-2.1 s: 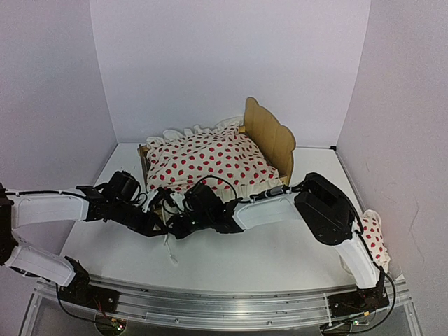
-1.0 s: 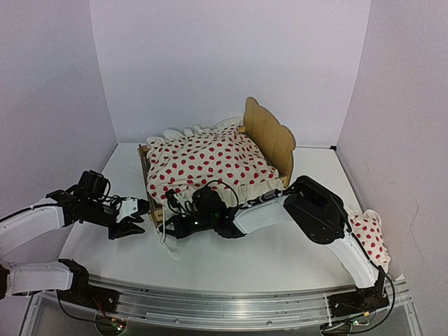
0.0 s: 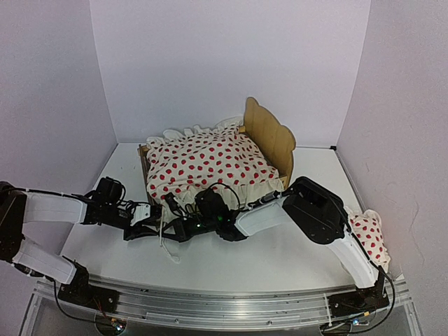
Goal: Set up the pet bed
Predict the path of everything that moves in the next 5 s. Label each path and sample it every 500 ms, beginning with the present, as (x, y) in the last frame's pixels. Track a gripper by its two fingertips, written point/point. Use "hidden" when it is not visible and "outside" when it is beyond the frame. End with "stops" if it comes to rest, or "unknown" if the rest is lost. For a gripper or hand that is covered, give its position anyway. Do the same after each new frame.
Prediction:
robot's left gripper: (157, 225)/(157, 233) (158, 231)/(158, 231) (154, 231)/(154, 231) (153, 231)/(153, 232) (146, 226)/(146, 226) (123, 227)/(123, 228) (116, 239)/(116, 240) (122, 219)/(122, 228) (143, 178)/(146, 193) (185, 192)/(185, 213) (174, 210)/(174, 210)
robot's right gripper: (159, 235)/(160, 234) (159, 233)/(160, 233) (174, 235)/(180, 232) (167, 262)/(177, 250) (183, 243)/(183, 242) (178, 189)/(178, 189) (182, 181)/(182, 181) (168, 208)/(168, 208) (180, 236)/(189, 221) (253, 172)/(270, 167) (266, 170)/(278, 167)

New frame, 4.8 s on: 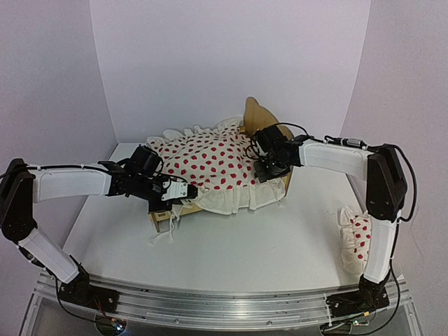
wooden pet bed frame: (218, 169) (218, 169) (218, 169) (218, 169) (215, 172) (212, 175) (209, 178) (206, 182) stops
large strawberry-print ruffled mattress: (210, 170) (209, 172) (209, 172) (209, 172) (207, 175) (204, 178) (200, 182) (197, 187) stops
small strawberry-print ruffled pillow: (363, 240) (363, 240) (363, 240) (363, 240) (363, 240) (363, 240) (358, 223) (353, 206) (280, 155) (193, 129) (190, 131)
robot's left gripper: (181, 202)/(181, 203) (164, 213)/(164, 214) (171, 205)/(166, 222) (124, 150)/(142, 152) (138, 177)/(152, 171) (139, 186)/(143, 184) (128, 197)/(132, 196) (109, 176)/(122, 170) (156, 114)/(168, 123) (176, 101)/(185, 106) (180, 109)/(180, 109)
robot's right gripper: (260, 175)/(272, 171) (269, 170)/(280, 167) (266, 156)/(281, 153) (289, 144)/(307, 145) (284, 148)/(298, 151) (341, 181)/(360, 186) (364, 229)/(383, 233) (358, 212)/(358, 213) (285, 104)/(286, 104) (197, 127)/(197, 127) (194, 166)/(210, 148)

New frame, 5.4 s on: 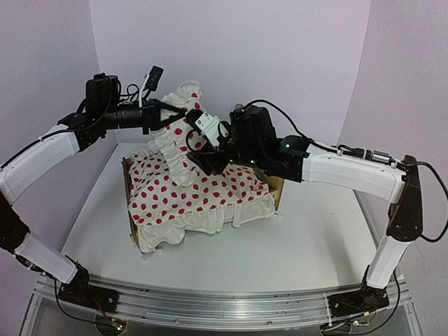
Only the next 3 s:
small strawberry-print ruffled pillow: (186, 134) (192, 131) (211, 141) (232, 155) stops
robot's left gripper: (184, 113)/(184, 113) (178, 106)/(183, 110) (149, 96)/(168, 106) (146, 99)/(166, 111) (130, 115)/(151, 123) (84, 178)/(107, 175) (91, 204)/(113, 204)
robot's right gripper: (188, 156)/(205, 136) (201, 130)/(201, 130) (235, 137)/(236, 137) (234, 151)/(249, 144) (248, 120)/(269, 115) (348, 183)/(367, 188) (346, 221)/(364, 227)

